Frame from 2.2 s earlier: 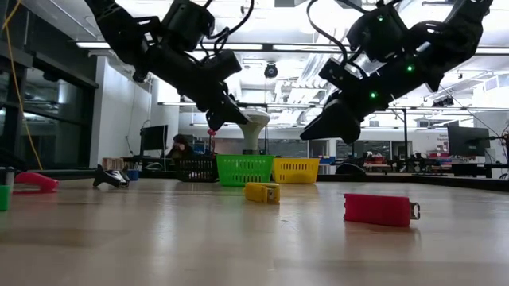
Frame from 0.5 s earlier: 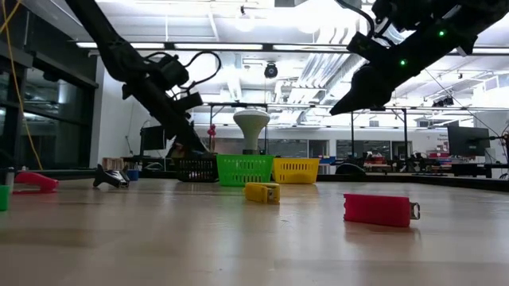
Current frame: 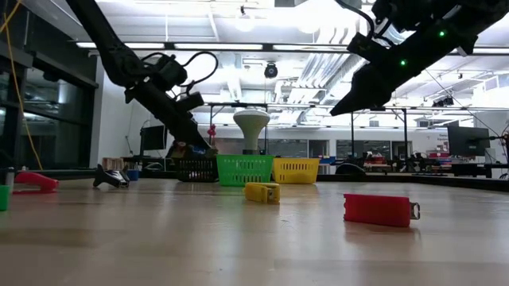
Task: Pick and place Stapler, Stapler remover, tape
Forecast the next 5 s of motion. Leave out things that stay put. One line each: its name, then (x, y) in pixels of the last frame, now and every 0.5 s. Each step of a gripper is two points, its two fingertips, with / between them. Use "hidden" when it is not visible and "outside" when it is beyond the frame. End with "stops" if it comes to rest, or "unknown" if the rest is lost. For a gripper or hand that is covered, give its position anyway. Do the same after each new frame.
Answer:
small pale staple remover: (209, 151) (209, 149) (209, 161) hidden hidden hidden hidden hidden hidden hidden hidden
robot's left gripper: (204, 145)/(205, 147) (204, 144)/(206, 145) (210, 156)/(212, 157) (209, 158)/(212, 159) (203, 141)/(206, 143) (178, 146)/(169, 147) (157, 151)/(135, 149) (151, 149)/(133, 154) (135, 155)/(132, 158) (124, 170)/(123, 174) (123, 175)/(122, 177)

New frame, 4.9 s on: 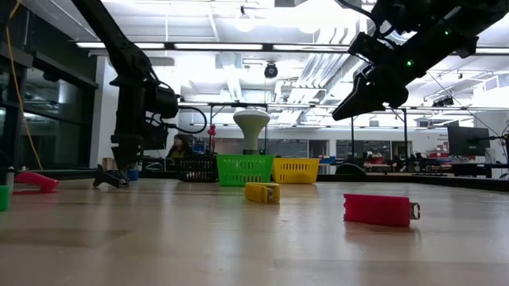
blue tape roll: (126, 175) (126, 175) (136, 165) (188, 126) (243, 39) (244, 37) (245, 40) (245, 40) (245, 40) (247, 42) (248, 44)
robot's left gripper: (123, 175)/(122, 177) (121, 176)/(121, 176) (132, 165)/(131, 165) (185, 126)/(183, 126) (241, 42)/(239, 42) (245, 33)/(243, 34) (243, 42)/(241, 42) stops
robot's right gripper: (333, 119)/(333, 116) (333, 119)/(333, 116) (326, 108)/(326, 106) (313, 85)/(313, 82) (289, 54)/(291, 51) (261, 34)/(265, 31) (253, 38)/(259, 35) (253, 38)/(258, 35) (254, 36)/(256, 35) (253, 39)/(255, 38) (254, 39)/(255, 39)

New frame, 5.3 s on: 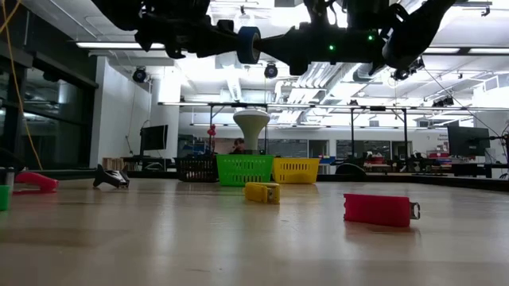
blue tape roll: (249, 45) (253, 66) (258, 86) (272, 107) (290, 128) (299, 146) (299, 154) (298, 168) stops
robot's left gripper: (249, 45)/(245, 46) (251, 59)/(245, 63) (239, 74)/(235, 80) (217, 85)/(212, 92) (208, 95)/(202, 101) (205, 97)/(199, 104) (203, 100)/(196, 106) (200, 102)/(193, 108) (196, 104)/(189, 109) (161, 109)/(152, 112) (157, 124)/(145, 126)
robot's right gripper: (254, 43)/(254, 42) (255, 58)/(256, 57) (261, 80)/(262, 79) (292, 108)/(293, 108) (307, 131)/(308, 131) (305, 144)/(305, 144) (303, 156)/(304, 156) (306, 158)/(307, 158) (303, 152)/(307, 153) (314, 128)/(318, 129) (348, 135)/(352, 137)

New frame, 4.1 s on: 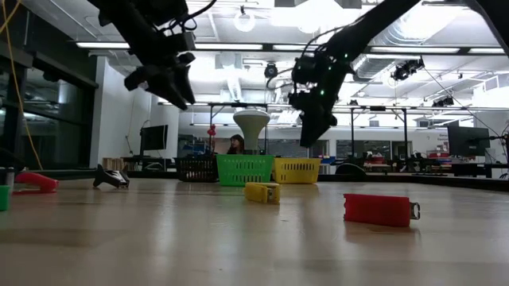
black staple remover: (111, 177) (111, 177) (111, 177) (111, 177) (111, 177) (111, 177) (111, 177) (113, 177) (117, 178) (134, 172) (171, 150)
robot's left gripper: (192, 103)/(185, 108) (156, 112)/(147, 115) (156, 130)/(144, 133) (145, 153)/(115, 153) (134, 162)/(96, 158) (133, 172)/(94, 167) (128, 178)/(91, 174) (122, 178)/(98, 175) (118, 177)/(105, 176) (127, 174)/(117, 174) (171, 146)/(164, 149)
robot's right gripper: (303, 146)/(307, 147) (321, 130)/(324, 131) (354, 135)/(357, 136) (374, 140)/(376, 142) stops

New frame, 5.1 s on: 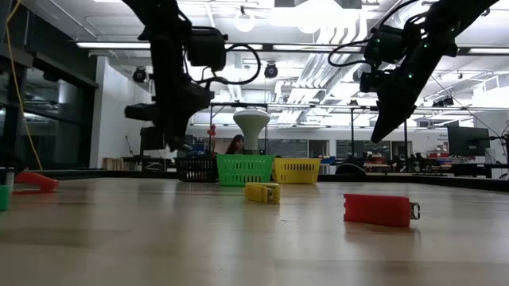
black staple remover: (179, 145) (190, 148) (201, 151) (203, 154) (202, 160) (200, 169) hidden hidden hidden hidden hidden
robot's left gripper: (178, 143)/(171, 146) (191, 142)/(188, 145) (199, 145)/(198, 148) (199, 154)/(198, 157) (199, 153)/(197, 158) (200, 152)/(198, 157) (202, 150)/(199, 158) (192, 135)/(186, 139) (158, 131)/(149, 132) (120, 140)/(110, 142) (84, 138)/(74, 140)

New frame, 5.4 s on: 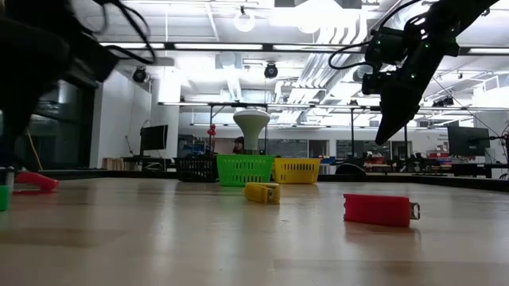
robot's left gripper: (19, 130)/(14, 131) outside outside outside outside outside outside outside outside outside outside

